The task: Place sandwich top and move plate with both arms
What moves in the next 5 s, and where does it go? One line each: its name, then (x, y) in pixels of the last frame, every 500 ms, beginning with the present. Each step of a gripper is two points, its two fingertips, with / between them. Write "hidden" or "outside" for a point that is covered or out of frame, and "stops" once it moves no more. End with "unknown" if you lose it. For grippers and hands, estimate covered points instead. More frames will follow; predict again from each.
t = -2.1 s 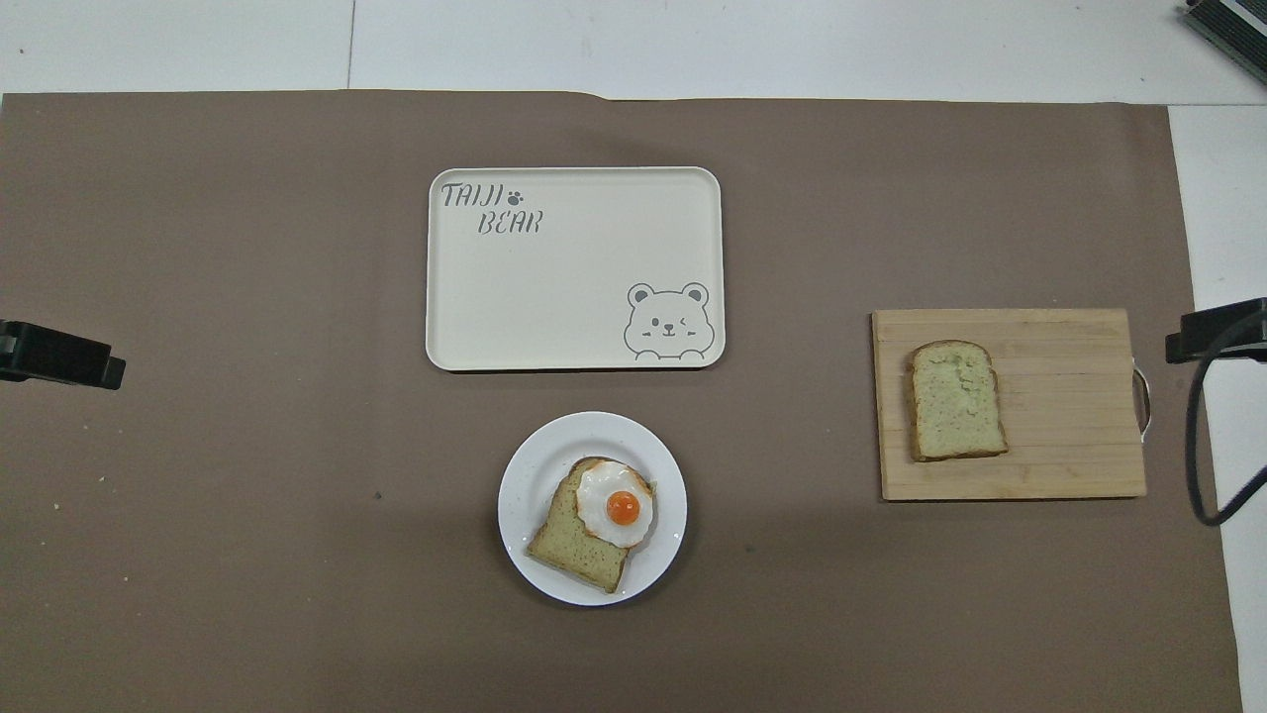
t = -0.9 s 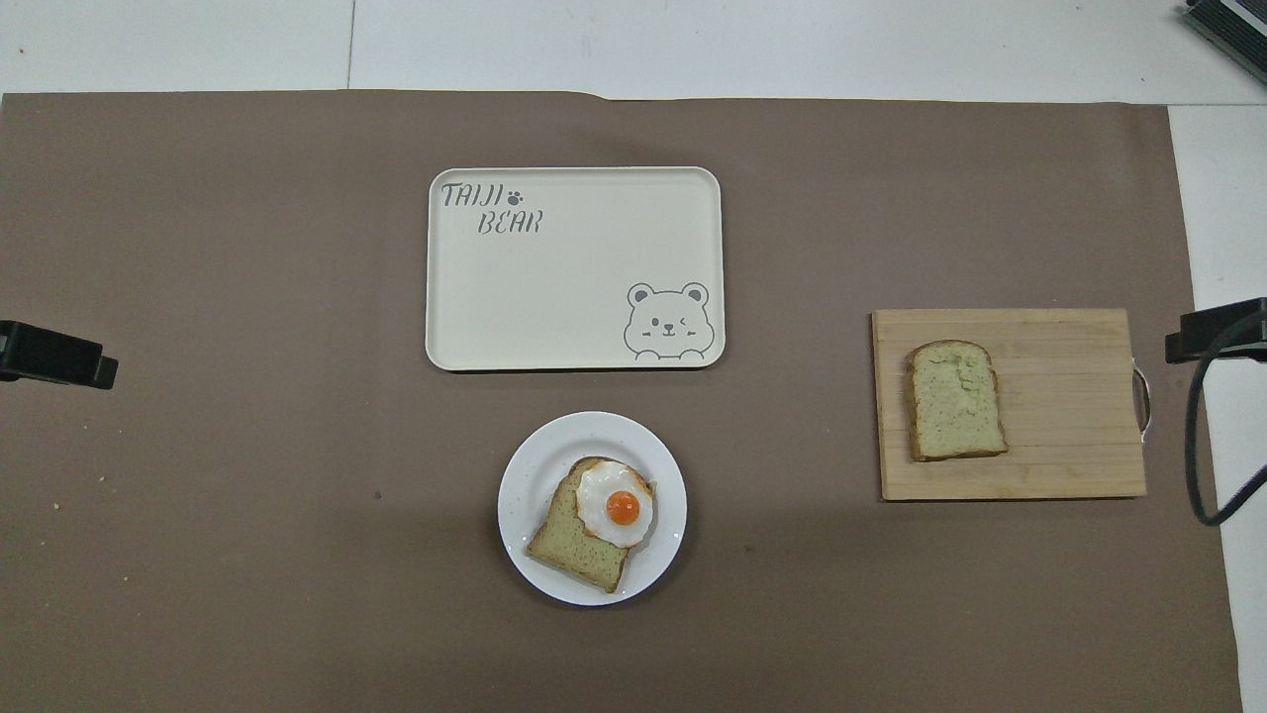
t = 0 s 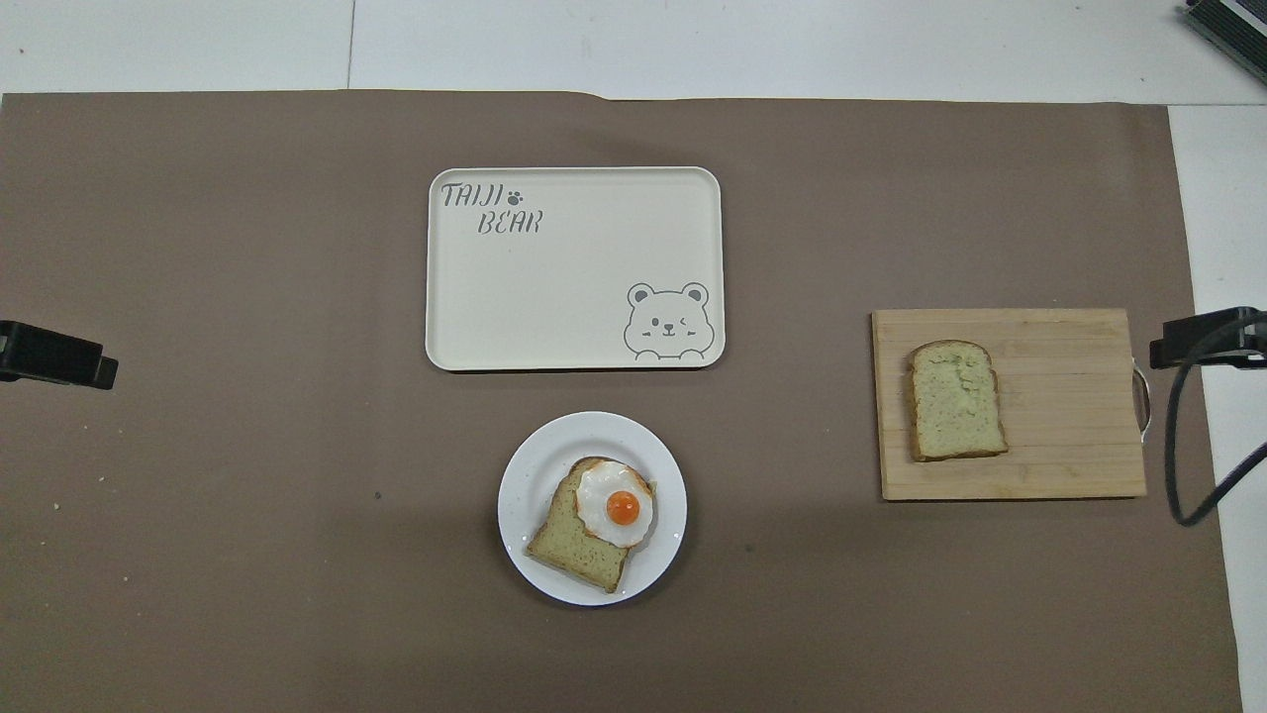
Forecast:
plain bread slice: (956, 400) (956, 400) (956, 400) (956, 400) (956, 400) (956, 400) (960, 398) (960, 396) (961, 396) (969, 385) (993, 377)
robot's right gripper: outside/(1161, 355) (1204, 366)/(1102, 361) (1117, 367)/(1029, 363) (1065, 357)/(986, 358) (1054, 363)/(983, 371) (1037, 379)/(970, 387) (1006, 381)/(965, 386) (992, 383)/(974, 385) (989, 383)/(979, 384) (1001, 372)/(990, 374) (1030, 362)/(1019, 364)

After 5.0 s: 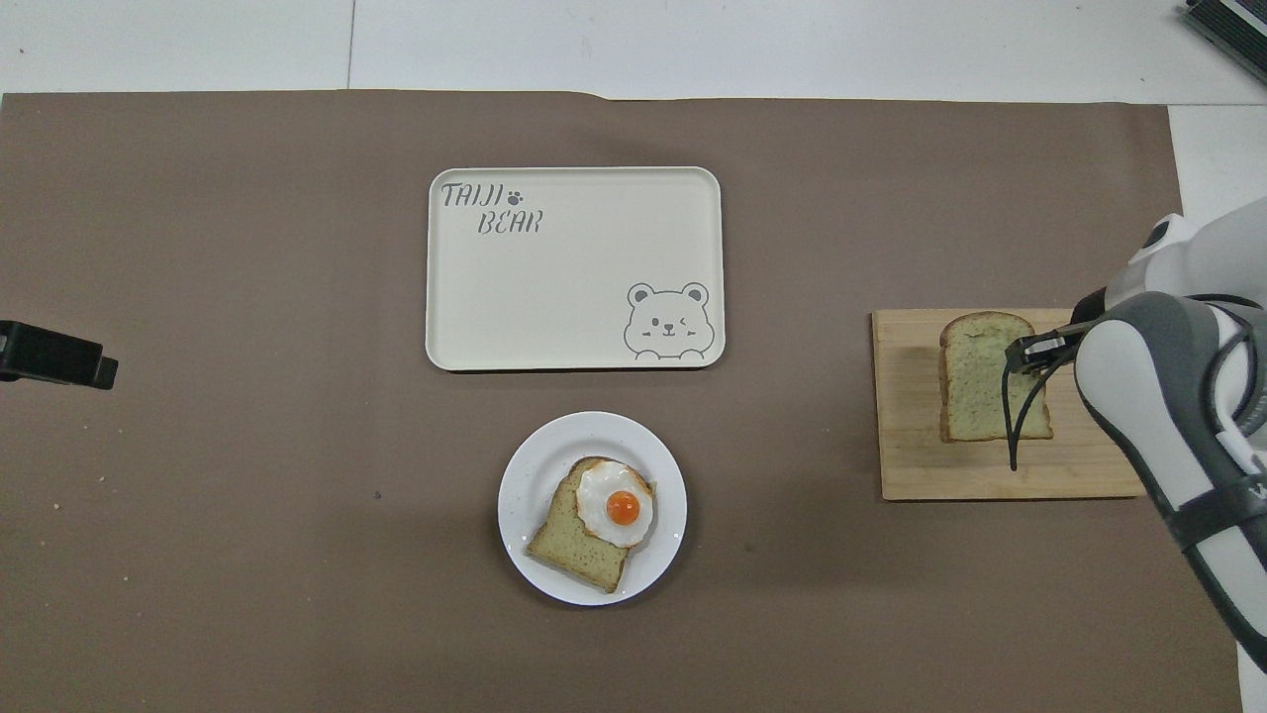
plain bread slice: (994, 376) (964, 378) (874, 372) (794, 381) (697, 443) (632, 493) (600, 516) (590, 522) (595, 520) stops
robot's left gripper: (97, 374)/outside (97, 374)/outside (97, 374)/outside (97, 374)/outside (97, 374)/outside (97, 374)/outside (97, 374)/outside (97, 374)/outside (97, 374)/outside (102, 381)/outside (148, 383)/(39, 369)
robot's right gripper: (1031, 362)/(1020, 364) (1002, 364)/(991, 365) (911, 362)/(899, 364) (840, 366)/(828, 366) (739, 433)/(727, 435) (672, 480)/(660, 483) (644, 499)/(632, 502) (626, 503)/(614, 506) (639, 498)/(612, 505) (750, 423)/(676, 432) (879, 363)/(797, 363)

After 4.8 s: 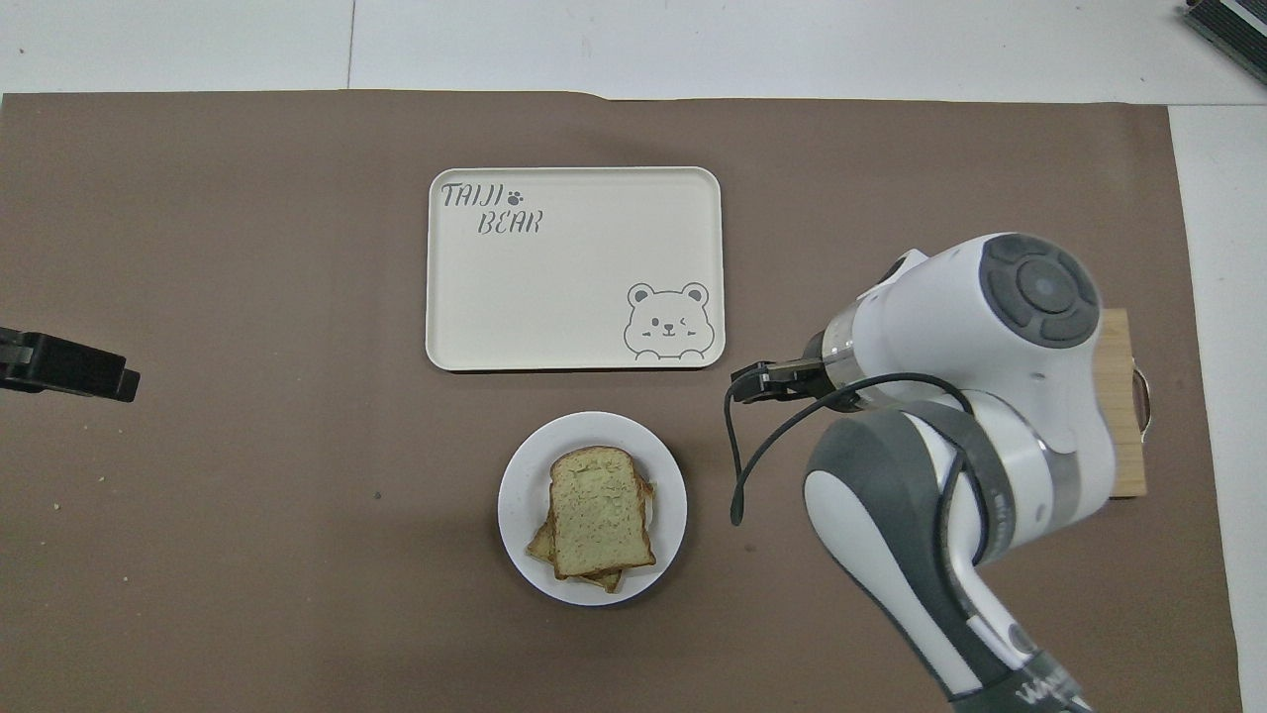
plain bread slice: (600, 513) (600, 513) (600, 513) (600, 513) (600, 513) (604, 526) (616, 523) (629, 407) (624, 270) (614, 262) (616, 263)
white round plate: (592, 507) (592, 507) (592, 507) (592, 507) (592, 507) (596, 512) (605, 493) (610, 376) (600, 246) (591, 249) (588, 253)
bread slice with fried egg: (592, 523) (592, 523) (592, 523) (592, 523) (592, 523) (596, 528) (604, 512) (611, 395) (607, 267) stops
robot's left gripper: (120, 386)/(2, 372) (240, 384)/(151, 375) (398, 408)/(333, 397) (453, 445)/(405, 437) (524, 489)/(476, 479) (534, 503)/(510, 500) (545, 512)/(540, 511) (552, 382)/(548, 382) (536, 257)/(532, 258) (535, 270)/(525, 274) (534, 259)/(485, 276)
robot's right gripper: (828, 387)/(749, 392) (950, 350)/(866, 343) (1087, 359)/(998, 352) (1211, 333)/(1110, 329) (1254, 332)/(1144, 328) outside/(1165, 331) stops

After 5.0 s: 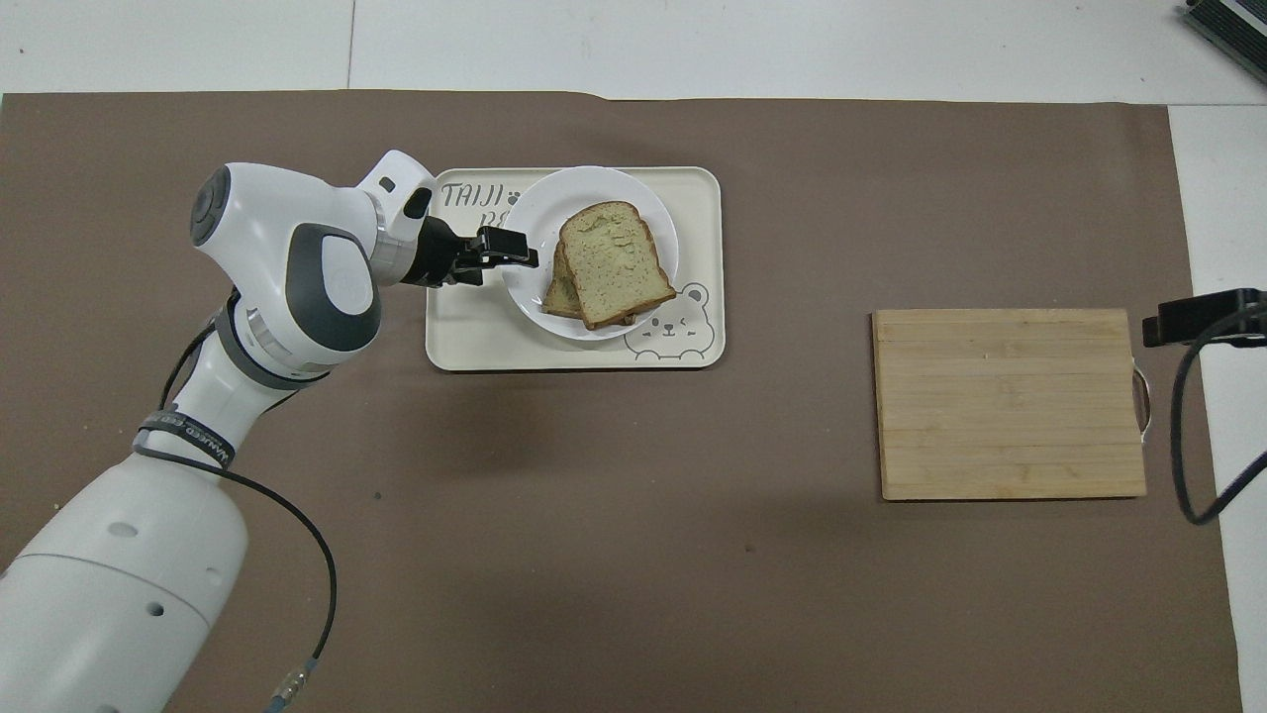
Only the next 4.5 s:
robot's left gripper: (532, 256)/(481, 274) (360, 242)/(288, 241) (213, 252)/(120, 243) (131, 264)/(23, 249) (6, 305)/outside outside outside outside outside outside

